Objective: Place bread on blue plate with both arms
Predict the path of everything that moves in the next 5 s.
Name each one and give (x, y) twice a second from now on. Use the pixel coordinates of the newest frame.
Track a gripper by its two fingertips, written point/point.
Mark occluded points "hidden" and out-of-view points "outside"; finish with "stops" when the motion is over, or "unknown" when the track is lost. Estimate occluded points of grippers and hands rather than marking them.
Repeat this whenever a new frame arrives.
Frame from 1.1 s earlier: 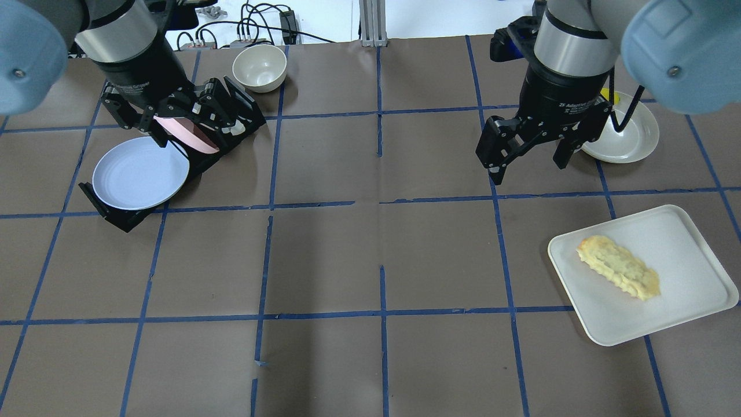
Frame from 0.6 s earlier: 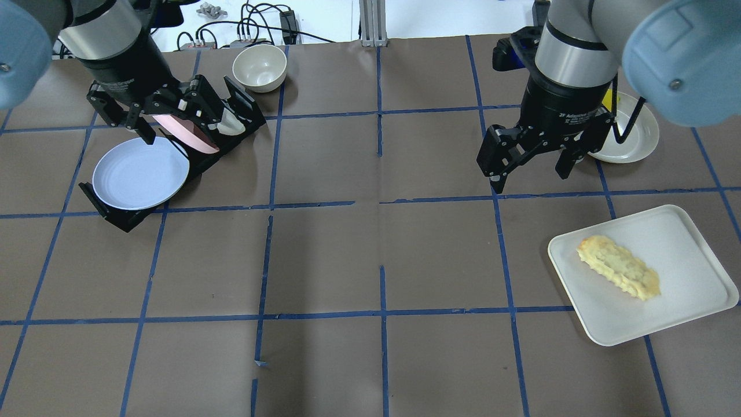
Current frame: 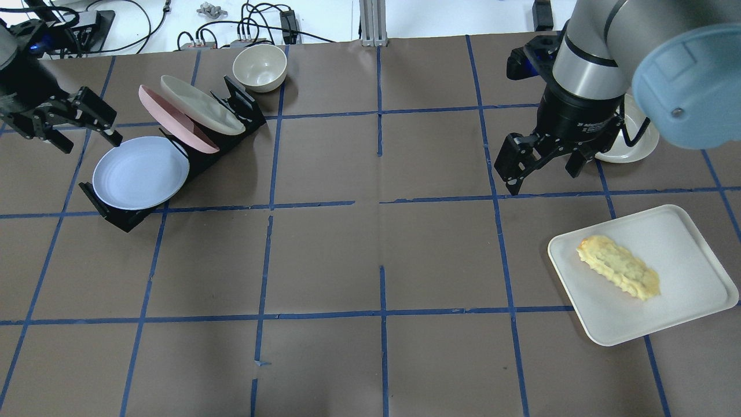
blue plate: (140, 173) (140, 173) (140, 173) (140, 173) (141, 172) (136, 171) (117, 174) (109, 181) (190, 189) (268, 194) (331, 196)
long yellow bread: (619, 266) (619, 266) (619, 266) (619, 266) (619, 266) (619, 266) (621, 266) (627, 257) (598, 234) (576, 229) (565, 235)
robot's left gripper: (76, 150)/(122, 143) (57, 159)/(94, 157) (80, 165)/(110, 163) (96, 175)/(120, 172) (107, 172)/(112, 171) (100, 167)/(102, 167) (80, 168)/(82, 168) (64, 171)/(65, 171) (131, 184)/(133, 184) (258, 178)/(260, 178) (326, 177)/(327, 176)
robot's right gripper: (514, 190)/(569, 175) (584, 213)/(627, 195) (602, 258)/(637, 236) (600, 278)/(633, 255) (603, 271)/(637, 247) (600, 272)/(633, 247) (604, 273)/(628, 255) (620, 258)/(626, 255) (595, 225)/(601, 224) (548, 221)/(555, 219) (543, 226)/(550, 224)

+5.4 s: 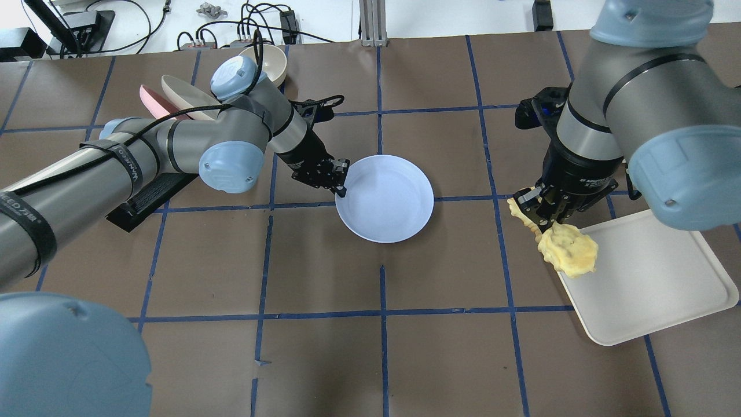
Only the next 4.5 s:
long yellow bread: (556, 240) (548, 246) (504, 230) (412, 198) (390, 192) (386, 186) (381, 182) stops
robot's left gripper: (343, 193)/(345, 192) (339, 187)/(349, 186) (271, 169)/(307, 162) (202, 164)/(251, 159) (169, 144)/(225, 142) (165, 138)/(222, 136) stops
robot's right gripper: (543, 228)/(550, 227) (540, 239)/(547, 238) (494, 218)/(500, 217) (400, 187)/(405, 186) (383, 187)/(389, 186) (374, 179)/(397, 172) (385, 172)/(427, 160) (463, 176)/(513, 167) (524, 201)/(586, 195) (528, 208)/(590, 201)

